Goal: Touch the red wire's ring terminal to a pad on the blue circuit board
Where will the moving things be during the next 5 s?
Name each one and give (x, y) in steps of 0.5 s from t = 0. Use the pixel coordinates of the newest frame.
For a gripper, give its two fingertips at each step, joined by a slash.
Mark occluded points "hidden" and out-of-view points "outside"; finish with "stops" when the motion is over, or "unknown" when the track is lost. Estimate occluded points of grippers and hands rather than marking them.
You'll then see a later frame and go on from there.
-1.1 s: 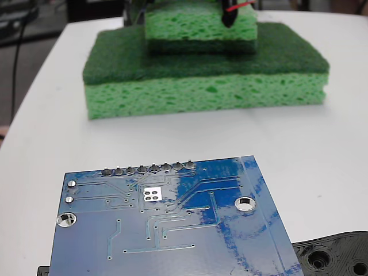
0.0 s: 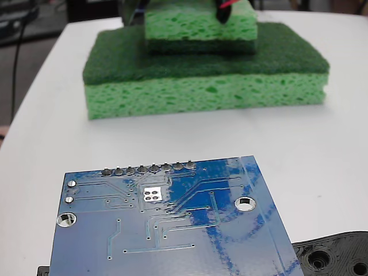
red wire with ring terminal: (231, 2) hidden hidden hidden (126, 107) (143, 130) (154, 145) (154, 152) (156, 160) hidden hidden
black robot gripper: (127, 24)/(223, 22) outside outside outside (0, 70)/(129, 71) (6, 86)/(142, 88) (13, 97)/(152, 102) (16, 102)/(152, 109) (18, 109)/(152, 117) outside outside

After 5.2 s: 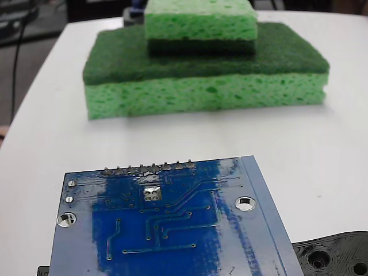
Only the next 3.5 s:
red wire with ring terminal: hidden hidden hidden hidden (232, 6) (239, 5) (246, 5) (247, 5)
black robot gripper: outside outside outside outside (125, 27)/(220, 27) (130, 26)/(225, 27) (135, 25)/(231, 26) (136, 25)/(232, 26)

